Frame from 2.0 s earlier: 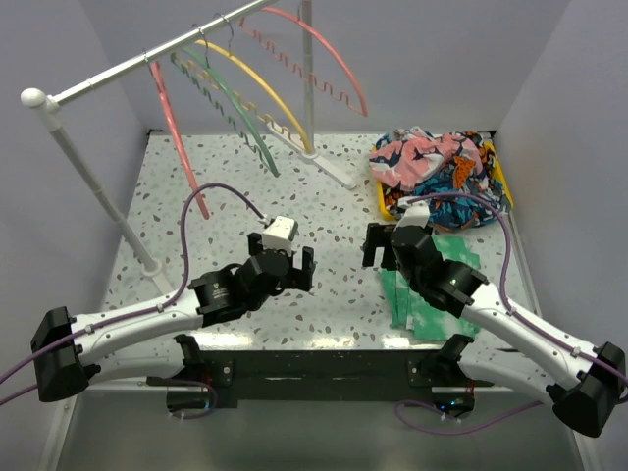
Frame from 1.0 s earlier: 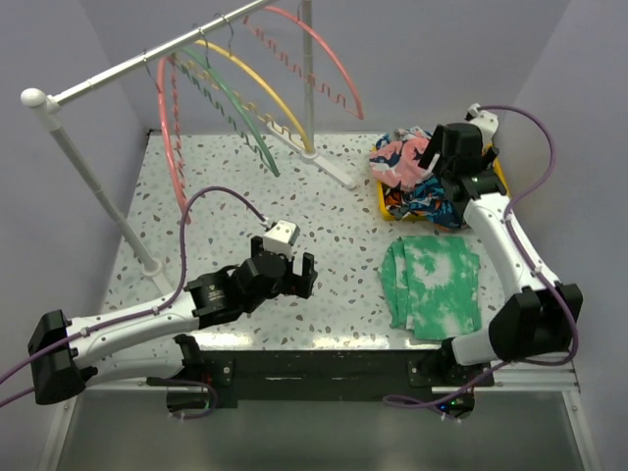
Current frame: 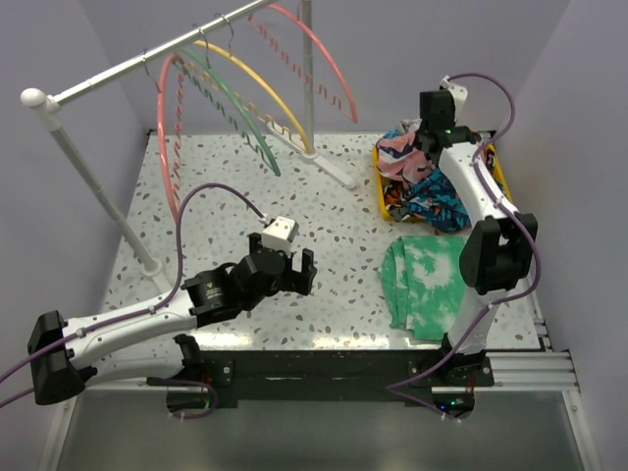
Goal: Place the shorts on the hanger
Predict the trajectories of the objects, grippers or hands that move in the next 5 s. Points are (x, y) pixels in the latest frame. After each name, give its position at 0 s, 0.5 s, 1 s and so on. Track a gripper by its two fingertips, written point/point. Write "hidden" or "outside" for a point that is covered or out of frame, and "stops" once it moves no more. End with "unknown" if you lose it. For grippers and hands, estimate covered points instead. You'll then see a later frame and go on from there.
blue and orange patterned shorts: (449, 199) (444, 210) (444, 216) (446, 219) (447, 218) (451, 207) (454, 189) (453, 167) (439, 179) (361, 259) (355, 256)
pink patterned shorts: (420, 153) (432, 123) (424, 159) (427, 161) (430, 160) (426, 157) (416, 151) (412, 155) (415, 159) (429, 166) (426, 169)
robot's left gripper: (281, 258)/(315, 269) (281, 255)/(315, 267) (282, 255)/(316, 267) (287, 256)/(319, 269) (288, 261)/(319, 275) (286, 260)/(318, 273) (288, 257)/(319, 271) (283, 250)/(317, 263) (272, 236)/(307, 249) (268, 243)/(298, 253) (274, 294)/(291, 298)
robot's right gripper: (430, 142)/(430, 142) (454, 71)/(454, 72) (423, 140)/(446, 149) (455, 141)/(493, 160) (435, 225)/(467, 244) (458, 195)/(458, 195) (496, 138)/(496, 138) (499, 103)/(499, 103) (477, 101)/(477, 101) (327, 238)/(348, 236) (333, 285)/(350, 276)

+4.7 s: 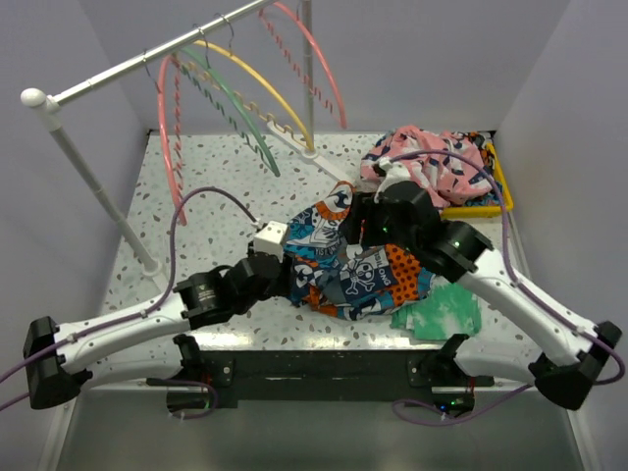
blue and orange patterned shorts: (354, 258) (356, 253) (357, 249) (356, 245) (344, 262) (331, 279) (322, 292) stops
robot's left gripper: (277, 267)/(296, 272) (279, 298)/(299, 304) (289, 292)/(291, 293) (282, 264)/(282, 264) (254, 227)/(255, 227) (285, 257)/(285, 257) (279, 273)/(301, 284) (266, 218)/(287, 241) (144, 171)/(183, 165) (142, 161)/(180, 154) (162, 149)/(176, 147)
robot's right gripper: (339, 228)/(361, 225) (342, 315)/(356, 305) (344, 322)/(366, 306) (350, 288)/(350, 288) (361, 209)/(361, 209) (360, 237)/(360, 237) (358, 245)/(375, 245) (358, 238)/(377, 238) (351, 238)/(370, 237) (347, 238)/(366, 236) (346, 239)/(364, 238)

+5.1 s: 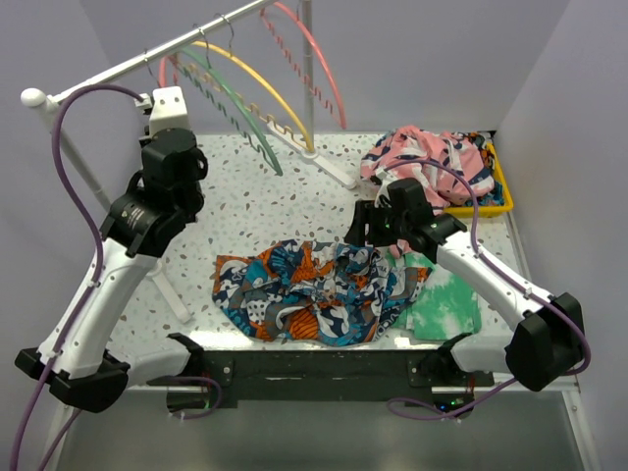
pink plastic hanger: (175, 137) (173, 137) (170, 137) (160, 146) (149, 163) (137, 181) (163, 183) (231, 207) (265, 263) (265, 280) (276, 277)
robot's left gripper: (171, 147)/(178, 146) (179, 140)/(184, 139) (164, 145)/(169, 144) (157, 138)/(162, 137) (145, 158)/(151, 158) (125, 202)/(131, 202) (108, 227)/(113, 228) (240, 214)/(244, 217) (238, 272)/(241, 275) (242, 285)/(245, 288) (253, 285)/(256, 288)
robot's right gripper: (346, 239)/(364, 238) (345, 242)/(363, 240) (342, 242)/(361, 240) (339, 238)/(358, 236) (337, 238)/(356, 235) (336, 239)/(355, 236) (339, 238)/(359, 235) (353, 254)/(374, 249) (350, 271)/(366, 267) (345, 264)/(360, 261) (351, 251)/(351, 251)

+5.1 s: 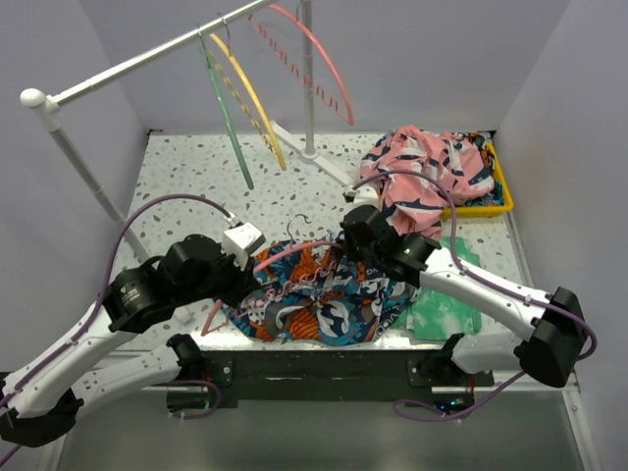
blue and orange patterned shorts: (323, 290) (326, 272) (327, 266) (323, 258) (317, 245) (324, 225) (328, 213) (331, 209) (332, 208) (333, 201) (337, 201)
pink plastic hanger: (281, 274) (287, 251) (286, 245) (285, 238) (285, 228) (286, 216) (287, 209) (289, 206) (290, 205) (291, 199) (303, 198)
robot's left gripper: (257, 282)/(260, 285) (264, 266)/(266, 269) (259, 258)/(261, 261) (264, 253)/(267, 256) (263, 250)/(266, 253) (259, 240)/(263, 242) (260, 235)/(263, 238) (263, 233)/(266, 236) (264, 232)/(267, 235) (267, 225)/(270, 228) (287, 226)/(289, 227)
robot's right gripper: (347, 243)/(348, 242) (317, 201)/(317, 200) (304, 201)/(314, 195) (338, 206)/(361, 195) (338, 231)/(352, 222) (296, 268)/(307, 265) (283, 261)/(294, 261) (295, 235)/(311, 237) (294, 234)/(301, 234) (307, 253)/(308, 253) (299, 303)/(299, 303)

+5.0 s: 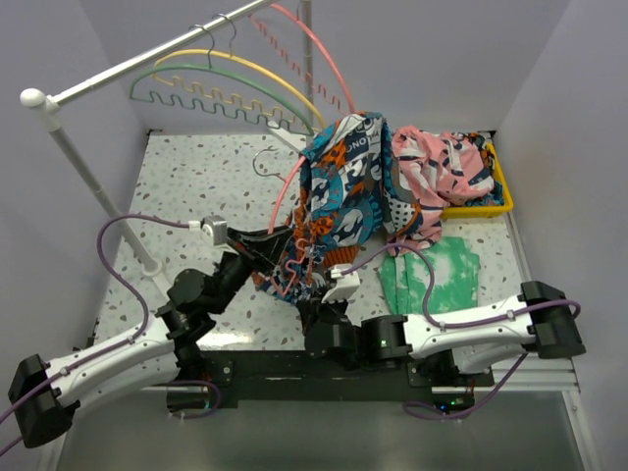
blue and orange patterned shorts: (338, 201) (342, 199) (346, 199) (354, 194) (351, 213) (322, 284) (314, 287) (310, 271) (303, 271) (293, 266) (289, 265)
pink plastic hanger: (304, 198) (313, 198) (319, 201) (328, 194) (335, 190) (304, 253) (299, 254) (299, 231) (289, 226) (283, 216) (281, 213)
robot's left gripper: (287, 225)/(290, 227) (297, 225)/(300, 226) (300, 231)/(304, 232) (309, 224)/(313, 226) (310, 216)/(314, 218) (279, 268)/(283, 271) (273, 269)/(277, 271) (270, 253)/(274, 256) (259, 250)/(263, 253) (241, 234)/(245, 237) (241, 240)/(245, 243)
robot's right gripper: (299, 303)/(299, 303) (294, 304)/(294, 304) (297, 307)/(297, 307) (295, 292)/(296, 291) (300, 267)/(300, 267) (290, 300)/(311, 285) (305, 263)/(326, 254) (330, 198)/(331, 198) (311, 208)/(338, 198) (369, 173)/(401, 172) (353, 181)/(363, 181)

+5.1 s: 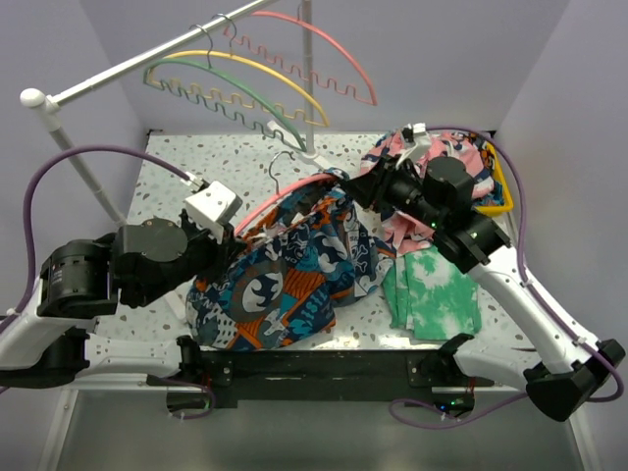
blue and orange patterned shorts: (289, 266) (285, 264) (274, 262) (247, 262) (219, 265) (192, 242) (180, 224) (169, 210) (177, 201) (168, 192) (165, 184)
pink plastic hanger: (281, 214) (271, 214) (258, 213) (236, 209) (203, 210) (164, 186) (148, 170) (133, 158) (145, 144) (139, 133) (136, 123)
robot's left gripper: (242, 240)/(246, 243) (241, 240)/(245, 243) (214, 236)/(218, 240) (191, 231)/(194, 235) (176, 247)/(180, 249) (150, 221)/(155, 221) (143, 212)/(148, 211) (141, 198)/(147, 197) (155, 176)/(160, 174) (143, 158)/(149, 156) (151, 147)/(156, 145)
robot's right gripper: (343, 183)/(348, 183) (325, 181)/(355, 173) (368, 188)/(397, 192) (317, 225)/(342, 227) (260, 261)/(285, 258) (197, 241)/(222, 237) (176, 249)/(198, 244) (171, 252)/(193, 246) (204, 279)/(227, 271) (212, 280)/(234, 269) (219, 282)/(241, 270)

